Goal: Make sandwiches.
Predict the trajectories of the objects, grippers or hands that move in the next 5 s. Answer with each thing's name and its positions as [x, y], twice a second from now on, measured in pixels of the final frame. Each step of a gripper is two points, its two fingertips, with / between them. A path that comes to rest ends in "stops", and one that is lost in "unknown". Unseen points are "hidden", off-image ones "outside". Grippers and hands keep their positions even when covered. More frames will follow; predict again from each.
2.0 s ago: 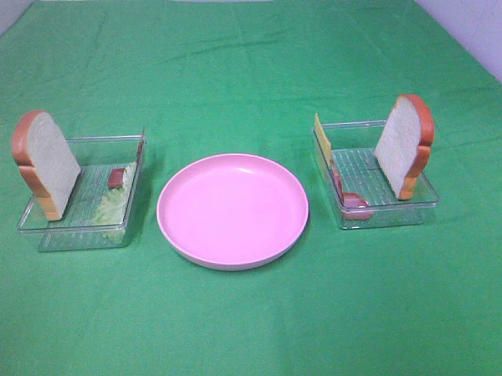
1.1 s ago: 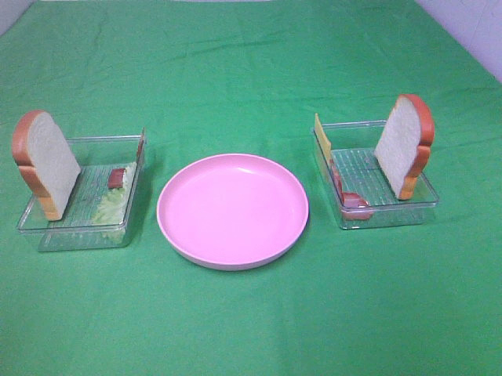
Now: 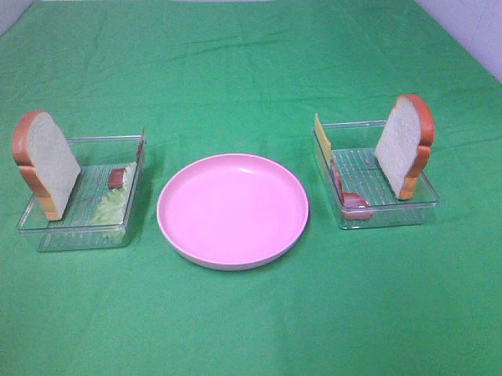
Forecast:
white bread slice: [45, 164] [45, 164] [45, 164] [45, 164] [45, 164] [47, 164] [31, 125] [78, 45] [179, 100] [239, 179] [257, 196]
left gripper: outside outside outside [0, 128]/[41, 129] [7, 142]/[52, 143] [24, 146]/[49, 148] [2, 102]/[24, 102] outside [148, 85]/[167, 75] [218, 163]/[234, 157] [236, 180]/[255, 175]

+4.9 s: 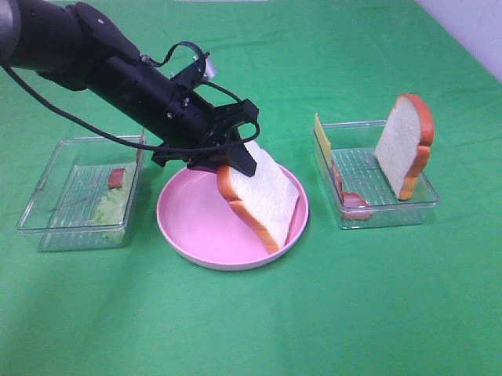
white bread slice: [258, 195] [252, 200] [242, 210] [237, 215] stops
left gripper: [238, 179]/[254, 175] [224, 185]/[264, 175] [199, 170]/[253, 161] [160, 132]/[221, 129] [110, 108]/[177, 112] [61, 150]/[131, 159] [79, 187]/[141, 195] [99, 193]/[152, 199] [109, 198]/[145, 202] [116, 196]/[133, 201] [117, 195]/[127, 201]

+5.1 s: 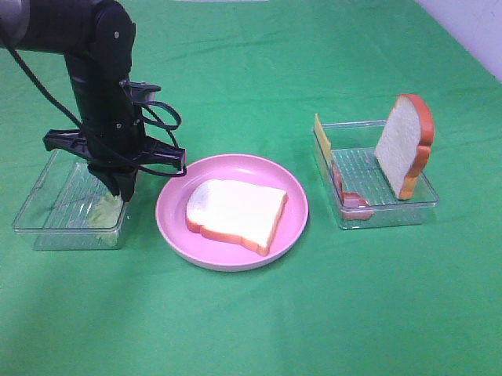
green lettuce leaf: [109, 206] [110, 206] [111, 206] [111, 206] [135, 196] [198, 173] [260, 149] [266, 187] [249, 202] [246, 210] [246, 210]
left gripper: [116, 196]/[126, 201] [102, 200]/[134, 206] [102, 199]/[133, 203] [110, 194]/[126, 196] [138, 184]/[146, 184] [195, 162]/[202, 160] [252, 140]/[258, 136] [251, 177]/[259, 173] [219, 190]/[229, 190] [181, 165]/[227, 163] [120, 105]/[175, 105]

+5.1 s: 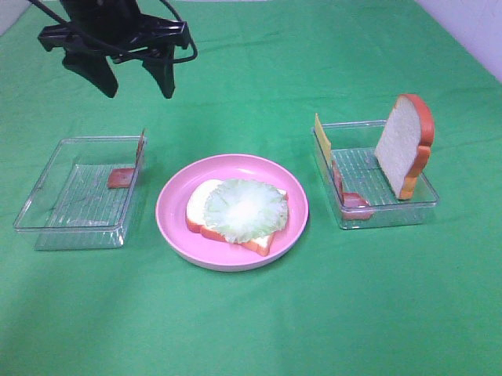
bacon strip: [129, 164] [129, 164] [129, 164] [129, 164] [128, 164] [135, 148] [191, 131] [272, 162] [254, 188] [236, 198] [233, 200]
left gripper: [111, 97]/[169, 98] [102, 127]/[155, 133] [107, 141]/[153, 149] [120, 143]/[147, 148] [131, 143]/[139, 144] [136, 124]/[143, 125] [186, 103]/[193, 103] [259, 138]/[266, 135] [228, 163]/[234, 162] [207, 170]/[223, 172] [185, 110]/[219, 113]

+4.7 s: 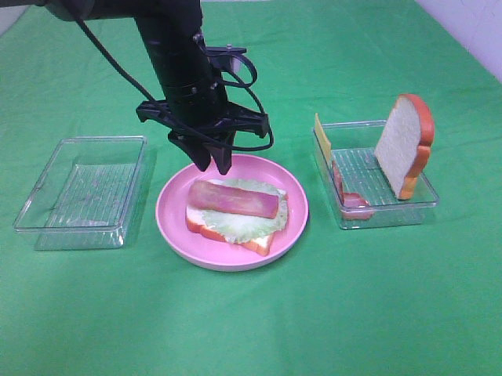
left gripper: [203, 171]/[224, 175] [176, 79]/[216, 83] [153, 0]/[209, 3] outside outside outside outside outside outside outside outside

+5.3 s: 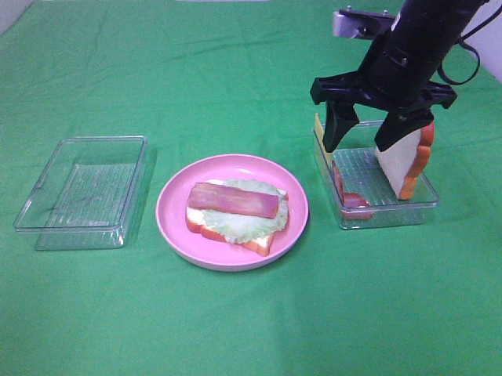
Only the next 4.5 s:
bacon strip: [349, 196] [350, 196] [351, 196] [329, 165] [255, 139] [203, 162] [206, 177] [237, 187] [246, 194] [246, 194]
right gripper: [329, 152]/[380, 151] [334, 168]/[364, 166] [340, 183]/[347, 180] [329, 148]/[335, 148] [261, 112]/[266, 118] [208, 134]/[213, 139] [220, 163]/[224, 166] [259, 173]/[272, 173] [250, 169]/[295, 169] [276, 119]/[319, 113]

